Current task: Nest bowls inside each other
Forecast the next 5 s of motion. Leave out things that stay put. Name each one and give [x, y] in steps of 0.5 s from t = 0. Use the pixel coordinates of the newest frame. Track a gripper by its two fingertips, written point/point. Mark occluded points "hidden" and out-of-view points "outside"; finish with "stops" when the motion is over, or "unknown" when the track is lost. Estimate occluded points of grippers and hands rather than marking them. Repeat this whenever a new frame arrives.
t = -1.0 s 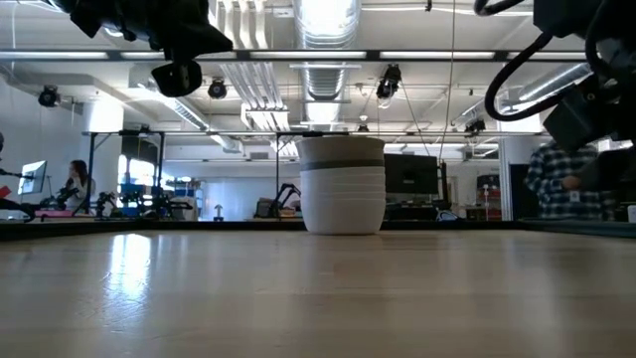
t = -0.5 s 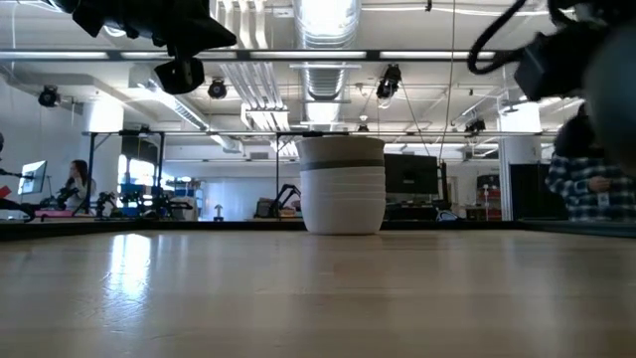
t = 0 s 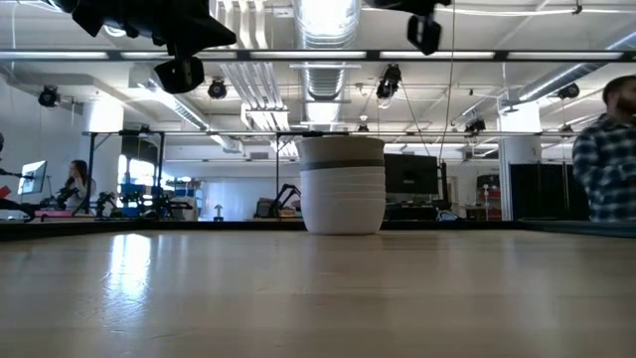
black bowl: hidden [310, 48] [338, 105] [348, 135] [346, 146] stops
robot's left gripper: [233, 38]/[233, 38] [238, 32]/[238, 32] [242, 34]/[242, 34] [265, 44]/[265, 44] [274, 35]/[274, 35] stops
robot's right gripper: [370, 20]/[370, 20] [328, 87]/[328, 87] [364, 146]/[365, 146] [364, 155]/[365, 156] [350, 140]/[358, 143] [334, 135]/[334, 135] [334, 155]/[334, 155] [356, 141]/[356, 141] [377, 133]/[377, 133] [380, 142]/[380, 142] [385, 144]/[385, 144]

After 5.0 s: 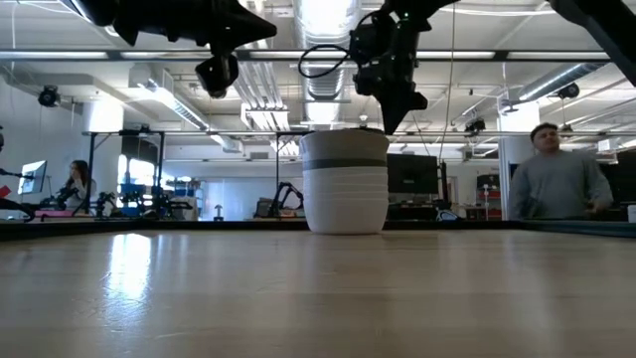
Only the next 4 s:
robot's left gripper: [274, 30]/[274, 30] [275, 9]/[275, 9] outside outside [159, 11]/[159, 11] [167, 40]/[167, 40] [173, 66]/[173, 66] [172, 108]/[172, 108] [171, 126]/[171, 126]
robot's right gripper: [385, 144]/[385, 144] [376, 116]/[376, 116] outside outside outside [518, 11]/[518, 11] [492, 63]/[492, 63] [484, 111]/[484, 111] [483, 113]/[483, 113]

